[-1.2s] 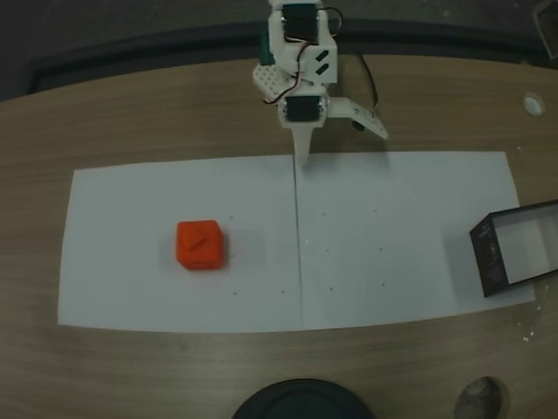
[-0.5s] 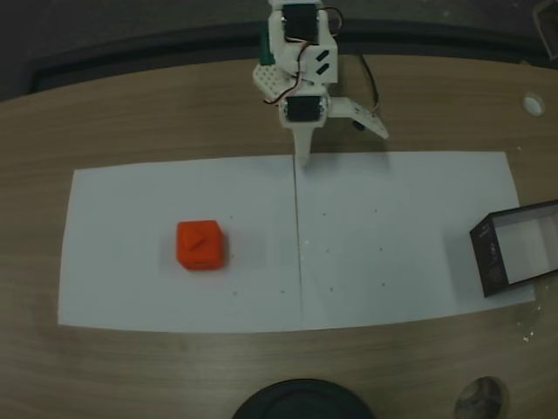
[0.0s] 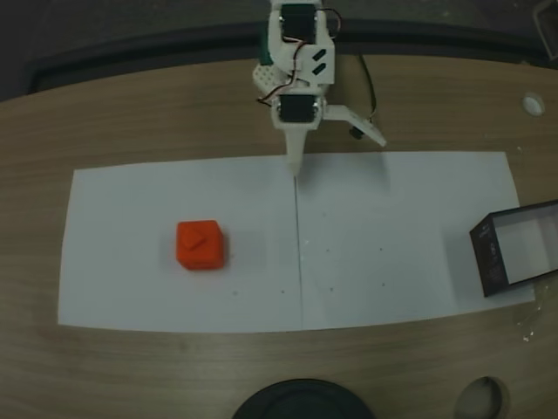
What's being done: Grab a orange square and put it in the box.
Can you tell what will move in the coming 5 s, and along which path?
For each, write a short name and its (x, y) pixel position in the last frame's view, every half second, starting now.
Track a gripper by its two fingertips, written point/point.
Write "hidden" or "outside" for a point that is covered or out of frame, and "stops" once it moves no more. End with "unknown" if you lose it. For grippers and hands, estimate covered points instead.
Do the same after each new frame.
orange cube: (200, 245) (200, 245) (200, 245) (200, 245) (200, 245) (446, 220) (519, 188) (545, 200) (554, 206) (549, 223) (515, 237)
gripper: (285, 185)/(286, 185) (244, 170)/(257, 176) (208, 231)/(235, 206) (203, 256)/(229, 226) (201, 268)/(216, 250) (483, 219)/(461, 207) (556, 196)/(537, 193) outside/(550, 185) outside/(556, 193) outside/(556, 208) outside/(551, 216)

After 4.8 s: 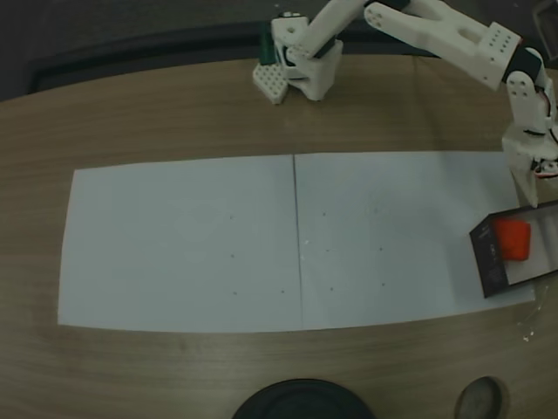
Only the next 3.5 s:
gripper: outside/(547, 204) (503, 275)/(503, 275) outside outside (269, 66)/(269, 67) (268, 175)/(268, 175) (301, 183)/(301, 183) unknown

